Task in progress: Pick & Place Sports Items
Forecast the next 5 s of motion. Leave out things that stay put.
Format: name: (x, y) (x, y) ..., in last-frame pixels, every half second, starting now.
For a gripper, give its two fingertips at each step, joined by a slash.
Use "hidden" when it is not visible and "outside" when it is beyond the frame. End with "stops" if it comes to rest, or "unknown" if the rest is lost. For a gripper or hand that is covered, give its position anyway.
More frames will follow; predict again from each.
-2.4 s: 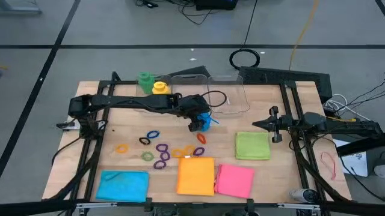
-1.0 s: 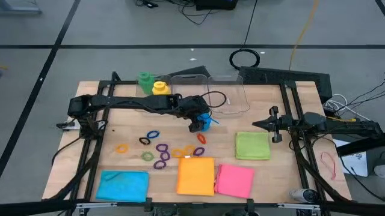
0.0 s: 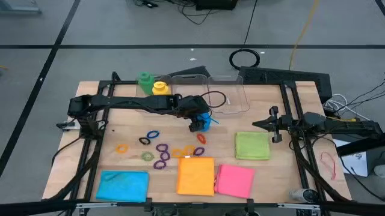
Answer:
blue bottle: (203, 121) (203, 121) (203, 121) (203, 121) (203, 121) (203, 121) (202, 119) (191, 115) (162, 100) (155, 100) (149, 102)
left gripper: (205, 124)/(204, 112) (205, 124)/(204, 113) (204, 123)/(204, 113) (204, 122)/(204, 114) (203, 122)/(203, 115) (203, 122)/(203, 115) (202, 120)/(202, 113) (191, 114)/(190, 107) (162, 100)/(161, 93) (156, 102)/(155, 95) (152, 104)/(151, 97)

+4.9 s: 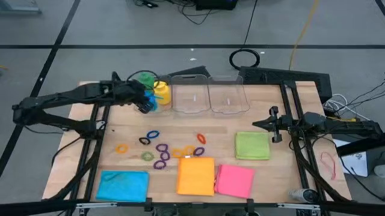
blue bottle: (149, 101) (150, 106) (149, 106) (150, 106) (150, 106) (151, 107) stops
left gripper: (152, 104)/(151, 96) (153, 107)/(153, 99) (153, 107)/(152, 99) (153, 107)/(153, 99) (154, 107)/(153, 99) (155, 108)/(154, 100) (155, 110)/(154, 102) (155, 110)/(153, 102) (154, 111)/(153, 100) (154, 112)/(153, 99) (152, 110)/(150, 96)

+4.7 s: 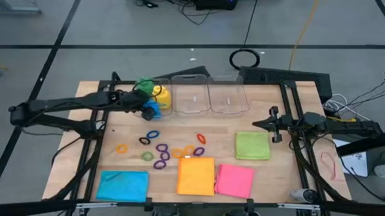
left gripper: (154, 112)/(153, 98) (150, 107)/(147, 95) (148, 104)/(142, 94) (147, 113)/(143, 101) (146, 127)/(146, 114) (144, 136)/(148, 123) (151, 144)/(156, 131) (161, 148)/(167, 136) (158, 144)/(163, 131) (145, 131)/(147, 118) (144, 130)/(146, 116)

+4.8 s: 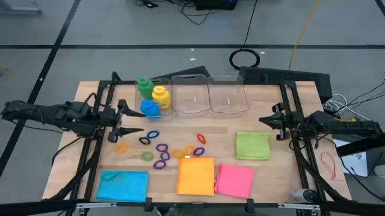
green cloth: (253, 146) (253, 146) (253, 146) (253, 146) (253, 146) (251, 142) (250, 138) (248, 135) (243, 137) (237, 138) (236, 139)
right gripper: (259, 119)/(259, 120) (250, 119)/(250, 126) (260, 125)/(259, 137) (253, 124)/(250, 136) (252, 128)/(249, 140) (251, 130)/(249, 138) (249, 131)/(249, 136) (248, 132)/(248, 134) (243, 133)/(243, 135) (238, 134)/(238, 136) (238, 139)/(239, 143)

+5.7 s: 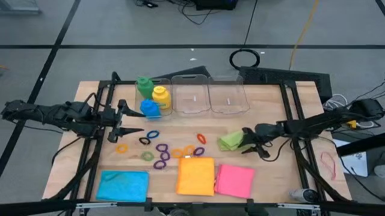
green cloth: (235, 141) (235, 141) (235, 141) (235, 141) (235, 141) (235, 141) (235, 140) (229, 147) (225, 151) (222, 152) (221, 153)
right gripper: (238, 147)/(241, 153) (240, 144)/(244, 150) (243, 141)/(246, 146) (245, 139)/(248, 143) (245, 139)/(248, 142) (245, 139)/(247, 141) (245, 139)/(247, 141) (240, 145)/(242, 147) (234, 149)/(236, 152) (228, 153)/(230, 157) (226, 156)/(229, 160)

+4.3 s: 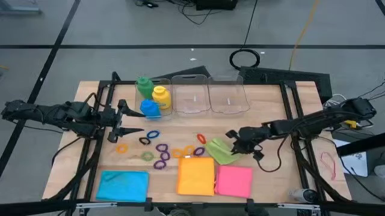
right gripper: (230, 151)/(232, 155) (226, 156)/(228, 160) (226, 155)/(229, 160) (225, 155)/(231, 161) (226, 152)/(230, 155) (227, 155)/(228, 156) (226, 161)/(227, 162) (227, 161)/(228, 162) (226, 154)/(228, 159) (227, 144)/(228, 154) (231, 146)/(229, 154)

